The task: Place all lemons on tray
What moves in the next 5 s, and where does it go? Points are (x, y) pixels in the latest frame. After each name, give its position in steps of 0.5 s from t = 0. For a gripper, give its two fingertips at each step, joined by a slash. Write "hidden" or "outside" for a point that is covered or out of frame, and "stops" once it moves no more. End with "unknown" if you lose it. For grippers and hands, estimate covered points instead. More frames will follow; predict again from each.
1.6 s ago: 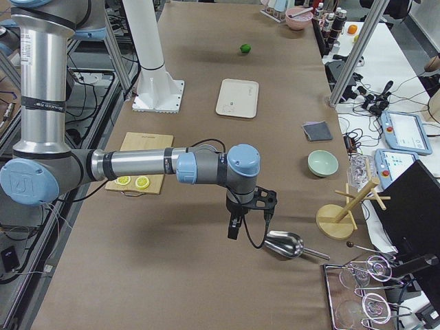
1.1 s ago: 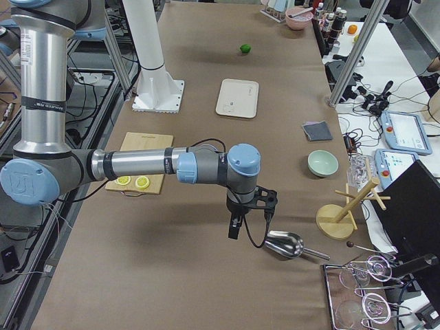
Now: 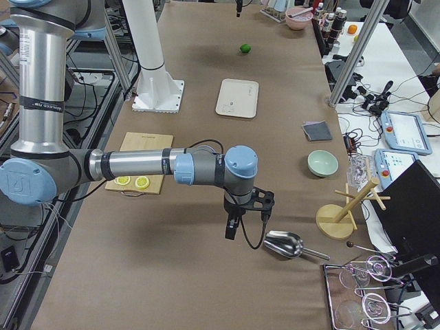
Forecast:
yellow lemon: hidden hidden (234, 161) (234, 161) (234, 161) (234, 161) (234, 161) (236, 152) (240, 132) (245, 111) (242, 104)
green lime: (245, 48) (245, 48) (245, 48) (245, 48) (245, 49) (245, 48) (246, 36) (248, 28) (251, 26) (254, 24) (252, 30)
left gripper: (229, 239)/(232, 230) (237, 213)/(240, 205) (246, 186)/(248, 179) (247, 173)/(249, 166) (241, 170)/(243, 164) (236, 168)/(238, 162) (234, 168)/(237, 161) (235, 159)/(238, 152) (240, 138)/(242, 131) (244, 118)/(246, 111) (241, 110)/(243, 103)
right gripper: (238, 17)/(239, 14) (242, 28)/(242, 25) (246, 40)/(245, 36) (247, 46)/(246, 42) (247, 49)/(246, 45) (247, 51)/(246, 47) (248, 39)/(246, 35) (250, 31)/(248, 27) (253, 29)/(251, 26) (257, 27)/(254, 24) (255, 33)/(252, 29)

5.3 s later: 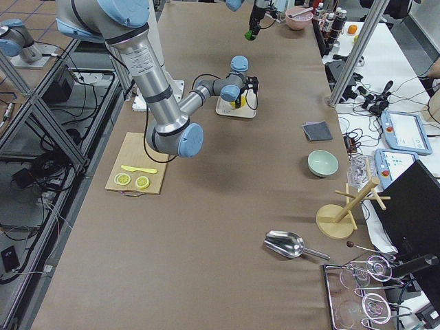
green lime: (250, 35) (248, 43) (246, 53) (245, 63) (242, 75) (240, 82) (238, 86) stops
left gripper: (237, 108)/(239, 102) (238, 108)/(240, 102) (243, 126)/(245, 119) (252, 153)/(253, 146) (253, 200)/(253, 191) (254, 223)/(255, 214) (257, 229)/(259, 220) (251, 237)/(254, 228) (243, 246)/(247, 236) (243, 248)/(246, 238) (243, 249)/(245, 239)
right gripper: (253, 39)/(250, 34) (251, 47)/(248, 42) (249, 56)/(246, 52) (247, 67)/(244, 62) (245, 78)/(241, 74) (243, 84)/(238, 78) (243, 86)/(237, 78) (246, 66)/(240, 59) (248, 39)/(244, 33) (244, 20)/(242, 15) (241, 10)/(240, 6)

